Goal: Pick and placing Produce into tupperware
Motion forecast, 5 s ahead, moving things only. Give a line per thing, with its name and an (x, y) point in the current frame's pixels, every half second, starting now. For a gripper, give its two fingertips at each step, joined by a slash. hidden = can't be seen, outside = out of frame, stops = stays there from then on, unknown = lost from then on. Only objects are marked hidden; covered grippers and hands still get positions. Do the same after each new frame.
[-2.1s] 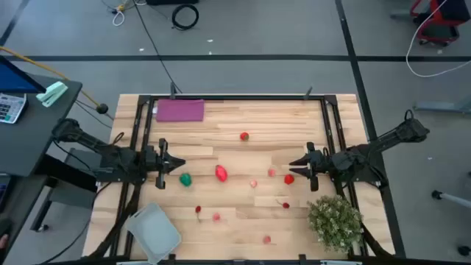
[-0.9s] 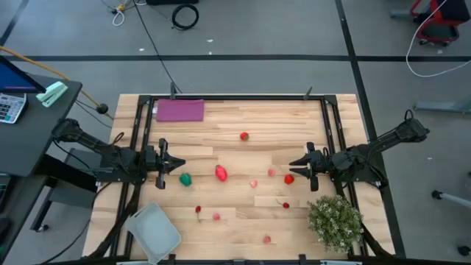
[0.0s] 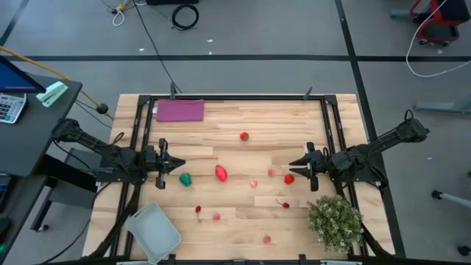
robot's left gripper: (186, 162)/(186, 163) (186, 162)/(186, 163) (186, 162)/(186, 163) (186, 162)/(186, 163) (186, 162)/(186, 163) (183, 158)/(183, 159) (186, 164)/(186, 171) (187, 166)/(186, 176) (181, 155)/(180, 167) (177, 163)/(176, 173) (178, 171)/(174, 180)

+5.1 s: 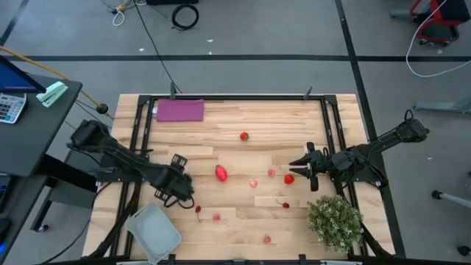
green toy pepper: hidden hidden (191, 180) hidden hidden hidden hidden hidden (158, 224) (156, 226) (154, 226)
robot's left gripper: (179, 171)/(174, 179) (183, 169)/(176, 178) (191, 172)/(183, 180) (195, 177)/(187, 186) (197, 179)/(191, 188) (196, 179)/(192, 188) (191, 178)/(188, 189) (161, 208)/(163, 219) (142, 221)/(147, 231) (142, 226)/(145, 235) (163, 213)/(164, 222)

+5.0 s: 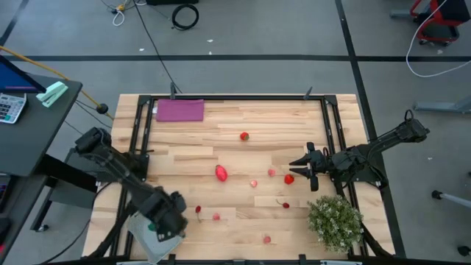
robot's left gripper: (161, 214)/(163, 223) (182, 203)/(179, 211) (193, 206)/(188, 213) (200, 207)/(195, 213) (201, 207)/(197, 214) (197, 204)/(193, 210) (195, 206)/(194, 209) (196, 206)/(196, 207) (190, 200)/(190, 200) (170, 230)/(170, 230) (157, 230)/(157, 230)

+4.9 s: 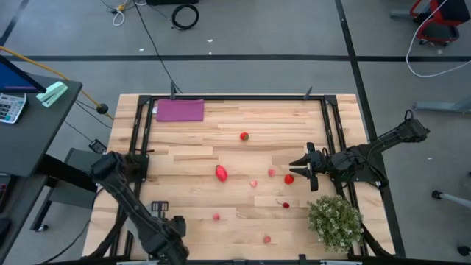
robot's left gripper: (156, 228)/(156, 228) (162, 228)/(162, 230) (169, 234)/(172, 239) (201, 208)/(202, 210) (217, 188)/(218, 189) (220, 178)/(221, 179) (219, 167)/(220, 169) (219, 171)/(220, 172) (220, 171)/(220, 172) (220, 171)/(220, 172) (218, 177)/(218, 177)
robot's right gripper: (289, 170)/(289, 165) (289, 170)/(289, 165) (289, 170)/(289, 165) (289, 170)/(289, 165) (290, 172)/(289, 167) (289, 167)/(288, 159) (286, 177)/(287, 170) (297, 176)/(298, 169) stops

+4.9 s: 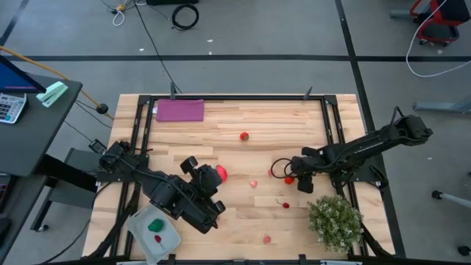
green toy pepper: (156, 225) (156, 225) (156, 225) hidden hidden hidden (189, 188) stops
dark red cherry: (158, 239) (158, 239) (158, 239) hidden hidden hidden (192, 197) stops
grey-blue plastic container: (153, 232) (153, 232) (153, 232) (153, 232) (161, 222) (174, 205) (185, 188) stops
robot's left gripper: (218, 177)/(218, 178) (218, 176)/(219, 178) (199, 206)/(199, 206) (162, 228)/(162, 228) (164, 231)/(164, 231) (179, 206)/(179, 206) (185, 174)/(185, 174) (184, 169)/(184, 170) (189, 157)/(190, 159) stops
robot's right gripper: (296, 178)/(297, 171) (293, 175)/(294, 168) (287, 176)/(288, 169) (287, 176)/(288, 169) (285, 174)/(286, 167) (285, 174)/(286, 167) (285, 174)/(286, 167) (278, 172)/(278, 164) (277, 178)/(278, 170) (274, 176)/(278, 167) (273, 176)/(276, 168)

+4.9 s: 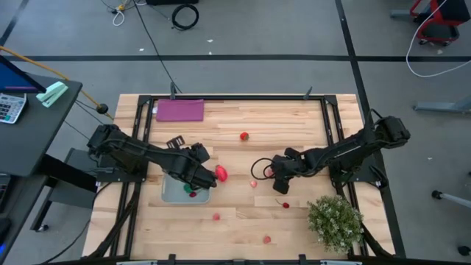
red strawberry: hidden hidden hidden (235, 175) (212, 183) (197, 190) (199, 192) (204, 186) stops
pink cherry: (270, 172) (270, 172) (270, 172) hidden hidden hidden hidden (257, 174) stops
robot's left gripper: (188, 155)/(190, 158) (188, 155)/(190, 158) (188, 155)/(190, 158) (189, 155)/(190, 157) (179, 143)/(179, 144) (174, 140)/(175, 141) (174, 140)/(175, 141) (174, 140)/(175, 141) (174, 140)/(174, 140) (174, 144)/(174, 144) (174, 144)/(175, 145)
robot's right gripper: (273, 177)/(277, 169) (274, 172)/(275, 169) (274, 166)/(274, 166) (242, 164)/(242, 164) (204, 178)/(204, 178) (186, 191)/(186, 191) (191, 189)/(192, 185) (212, 158)/(214, 151) (237, 156)/(239, 150) (245, 151)/(247, 145) (244, 150)/(246, 142)

